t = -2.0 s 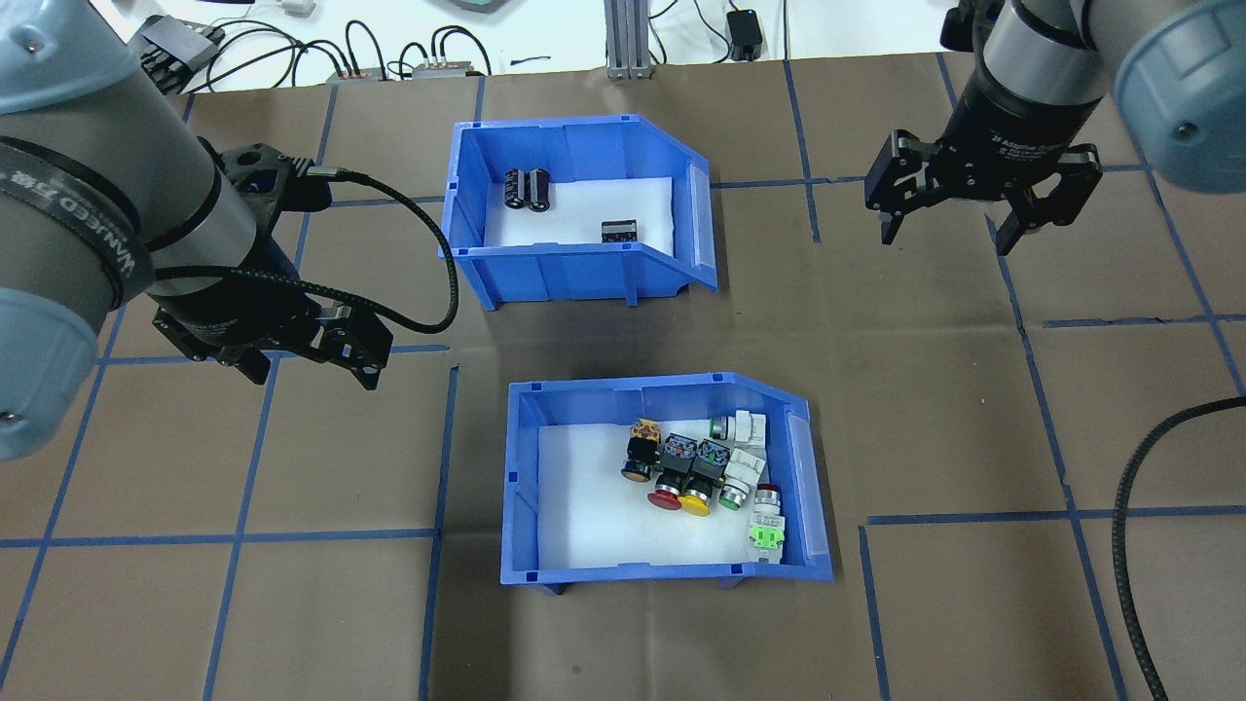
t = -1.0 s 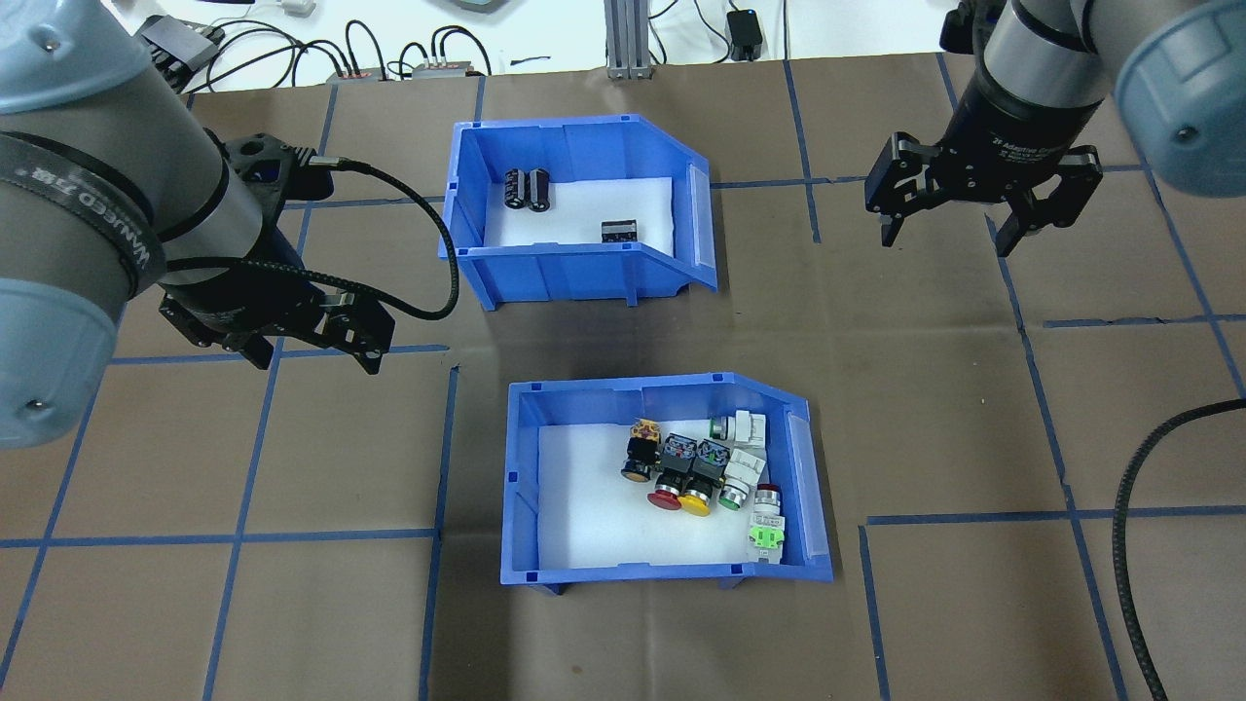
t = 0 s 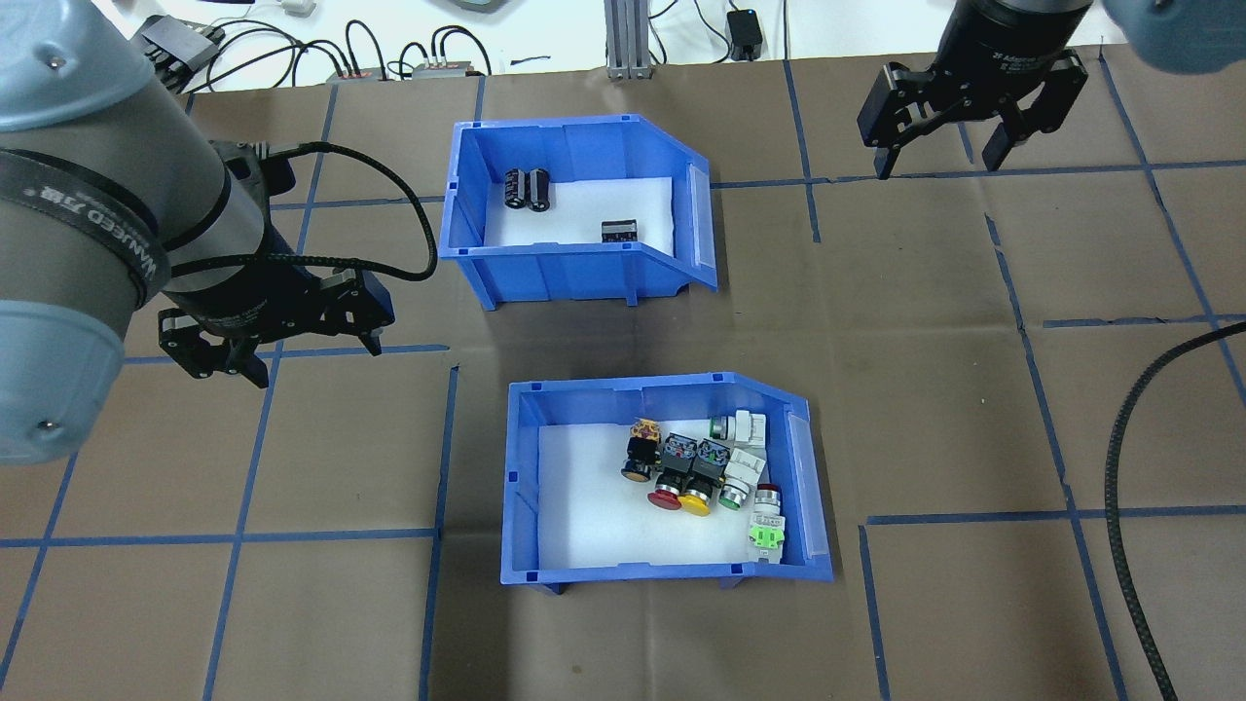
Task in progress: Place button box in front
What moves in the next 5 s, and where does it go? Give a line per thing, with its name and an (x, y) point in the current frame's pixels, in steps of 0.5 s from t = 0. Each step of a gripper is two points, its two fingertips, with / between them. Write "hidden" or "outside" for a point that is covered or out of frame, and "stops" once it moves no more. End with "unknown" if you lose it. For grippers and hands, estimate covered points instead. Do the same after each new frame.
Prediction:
blue bin with push buttons: (662, 479) (662, 479) (662, 479) (662, 479) (662, 479) (662, 479) (662, 479) (662, 479) (662, 479) (665, 472) (581, 426)
blue bin with black capacitors: (578, 210) (578, 210) (578, 210) (578, 210) (578, 210) (578, 210) (578, 210) (581, 204) (641, 166) (813, 126) (973, 124)
robot's left gripper: (268, 374)/(372, 347) (309, 462)/(397, 392) (434, 578)/(485, 480) (528, 633)/(549, 529) (577, 633)/(582, 531) (623, 629)/(622, 533) (624, 635)/(623, 544) (629, 632)/(628, 545) (635, 596)/(635, 575) (641, 574)/(641, 574) (560, 518)/(560, 518)
robot's right gripper: (883, 172)/(985, 164) (834, 157)/(911, 118) (747, 144)/(793, 89) (642, 171)/(665, 109) (558, 243)/(568, 180) (537, 283)/(544, 224) (547, 281)/(549, 265) (553, 261)/(553, 259) (610, 210)/(610, 209) (772, 167)/(772, 166) (969, 165)/(969, 164)

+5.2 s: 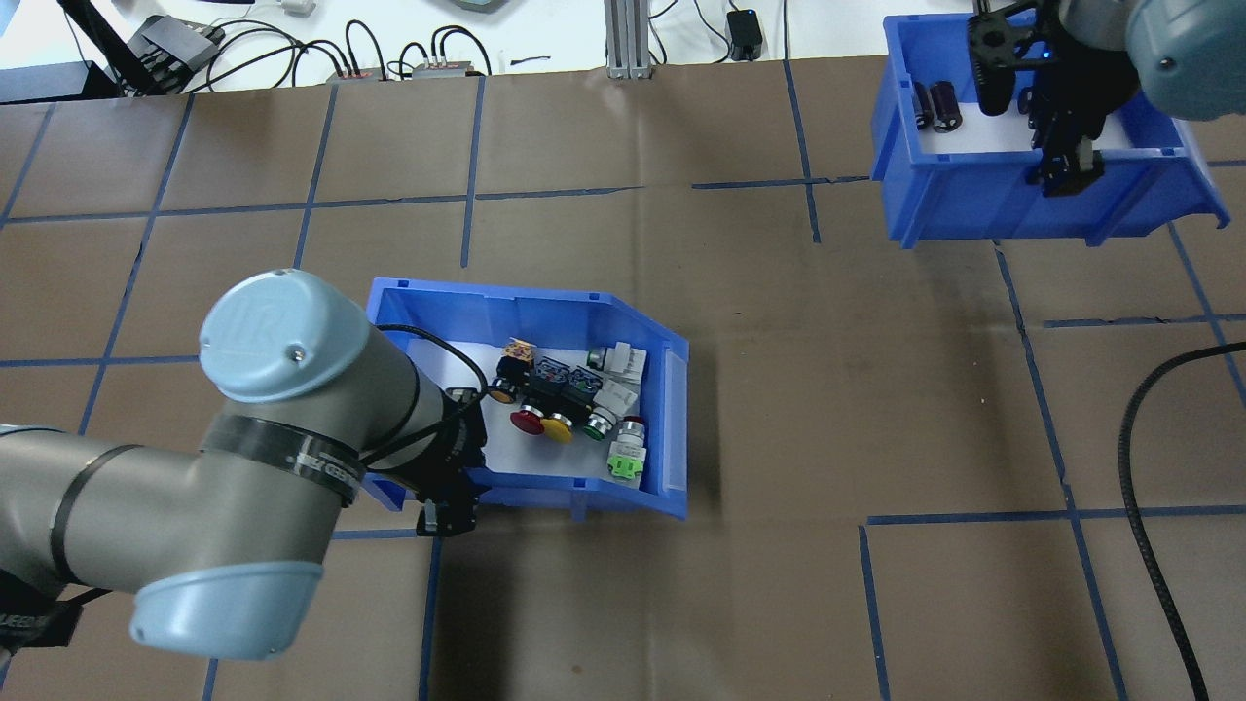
blue bin with push buttons: (526, 397) (461, 296) (508, 195) (593, 153) (648, 156) (673, 163) (672, 192) (668, 198) stops
blue bin with black capacitors: (1042, 130) (1070, 195) (1068, 237) (1067, 242) (1067, 240) (1067, 240) (1067, 241) (1057, 256) (1038, 280) (970, 333) (889, 374)
robot's left gripper: (491, 488)/(491, 488) (423, 378)/(423, 378) (464, 249)/(464, 249) (575, 208)/(575, 208) (638, 212)/(638, 209) (658, 224)/(657, 206) (667, 237)/(665, 199) (648, 230)/(652, 182) (589, 231)/(611, 163) (442, 230)/(510, 178) (329, 259)/(423, 236)
robot's right gripper: (1032, 181)/(1032, 180) (1080, 263)/(1080, 262) (1092, 320)/(1091, 319) (1094, 318)/(1093, 317) (1099, 312)/(1098, 311) (1099, 312)/(1099, 310) (1099, 313)/(1098, 312) (1098, 314)/(1097, 313) (1071, 348)/(1070, 347) (990, 409)/(989, 408) (895, 455)/(895, 454)

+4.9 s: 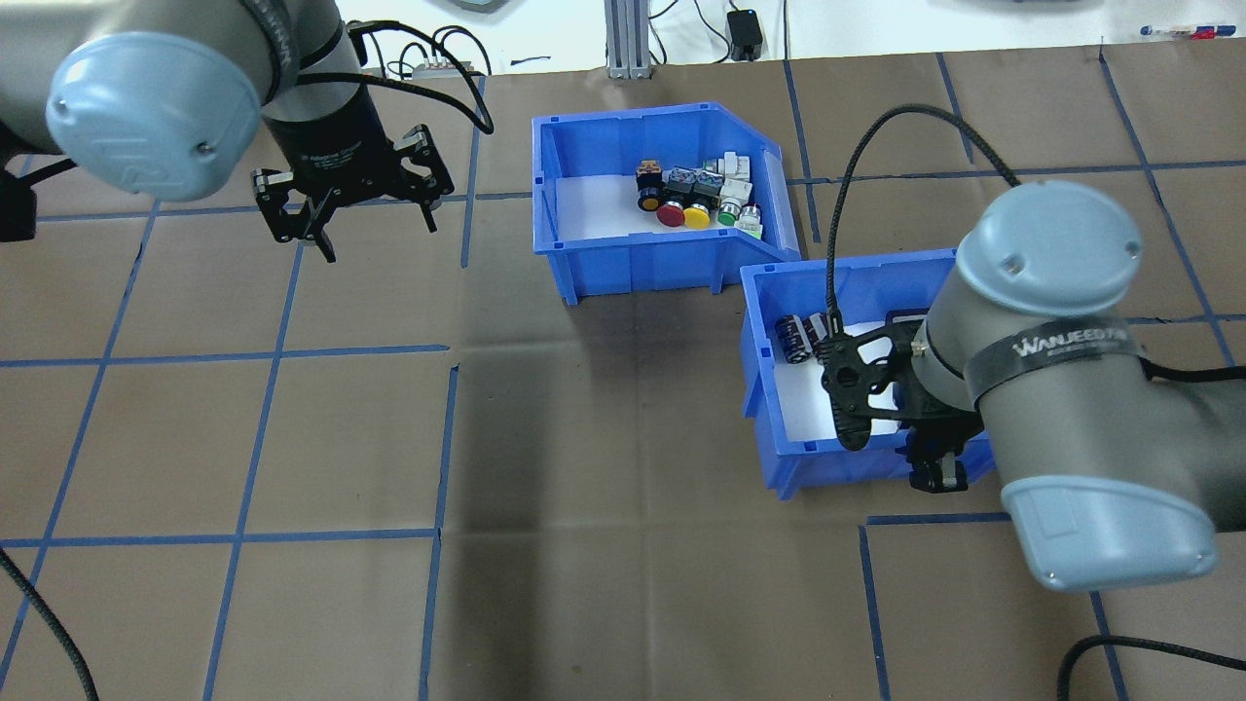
blue bin with black capacitors: (897, 370) (826, 405) (770, 428) (723, 441) (715, 448) stops
robot's left gripper: (336, 252)/(429, 225) (300, 274)/(396, 271) (285, 269)/(381, 280) (291, 284)/(386, 294) (280, 293)/(375, 300) (277, 290)/(372, 297) (281, 281)/(376, 288) (291, 276)/(385, 281) (290, 281)/(386, 281) (287, 286)/(383, 287) (287, 290)/(384, 291)
robot's right gripper: (905, 451)/(905, 449) (827, 493)/(827, 492) (756, 518)/(756, 516) (705, 532)/(705, 530) (696, 584)/(694, 495) (687, 563)/(688, 473) (715, 522)/(722, 427) (842, 405)/(886, 320) (898, 279)/(987, 230) (889, 194)/(995, 186) (880, 211)/(985, 218)

